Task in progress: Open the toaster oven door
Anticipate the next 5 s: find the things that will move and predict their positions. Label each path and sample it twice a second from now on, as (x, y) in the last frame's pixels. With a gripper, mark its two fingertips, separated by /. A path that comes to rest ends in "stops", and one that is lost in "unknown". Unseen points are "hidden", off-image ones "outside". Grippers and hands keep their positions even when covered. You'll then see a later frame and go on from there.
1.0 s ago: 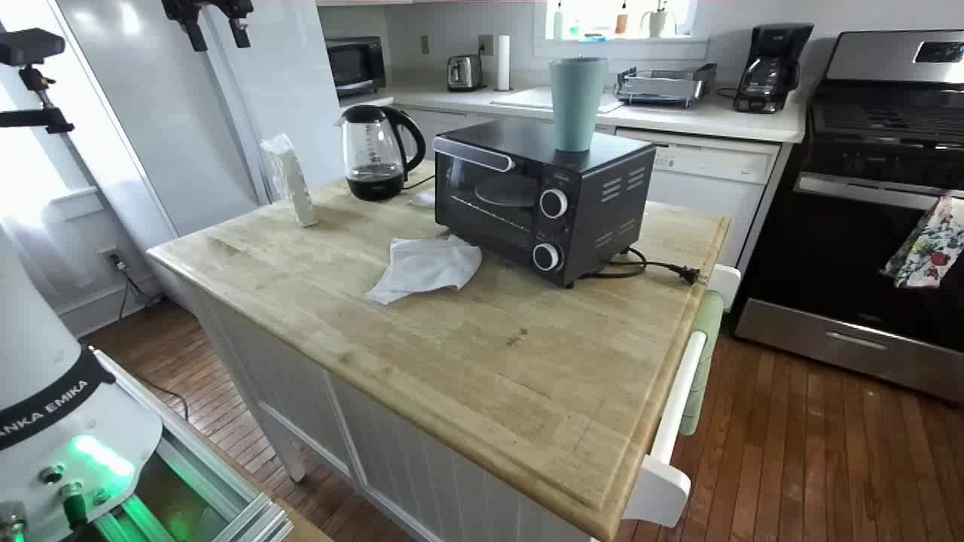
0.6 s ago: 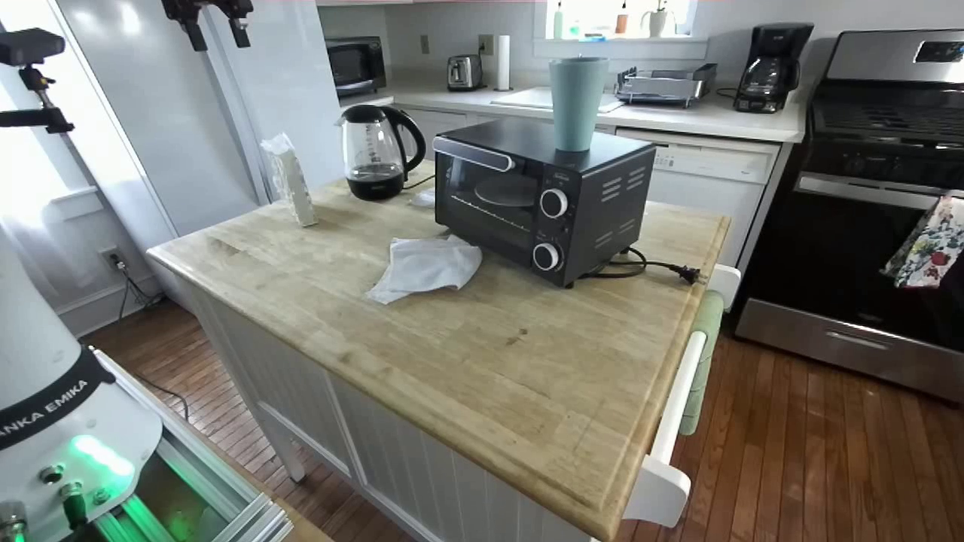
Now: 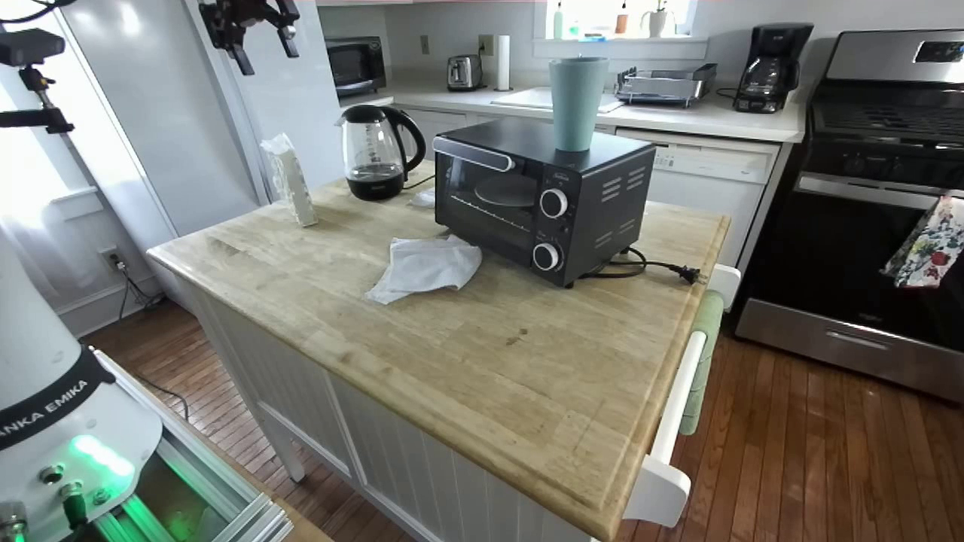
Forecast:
toaster oven glass door: (482, 194) (482, 194) (482, 194) (482, 194) (482, 194) (482, 194) (482, 194) (482, 194) (478, 197) (467, 206) (455, 219)
gripper: (294, 56)/(253, 73) (362, 91)/(315, 113) (399, 111)/(351, 132) (398, 111)/(350, 132) (421, 123)/(373, 145) (460, 137)/(415, 162) (467, 141)/(426, 168) (466, 143)/(426, 171) (458, 153)/(419, 179) (429, 167)/(384, 186) (406, 187)/(358, 199)

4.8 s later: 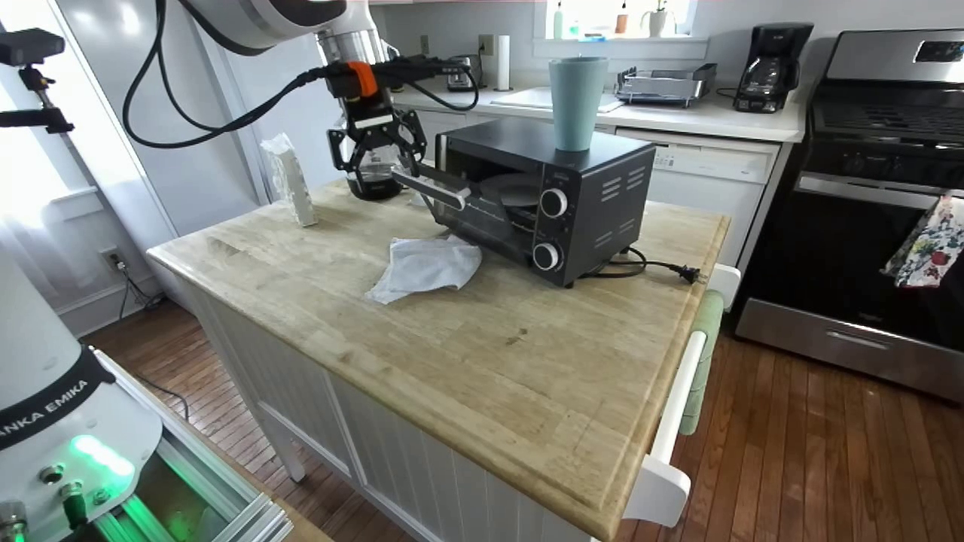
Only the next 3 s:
toaster oven glass door: (459, 212) (448, 231) (443, 257) stops
gripper: (415, 176)/(368, 192) (397, 201)/(348, 210) (379, 211)/(326, 212) (381, 213)/(324, 204) (390, 195)/(330, 179) (368, 165)/(316, 146) (341, 137)/(302, 120)

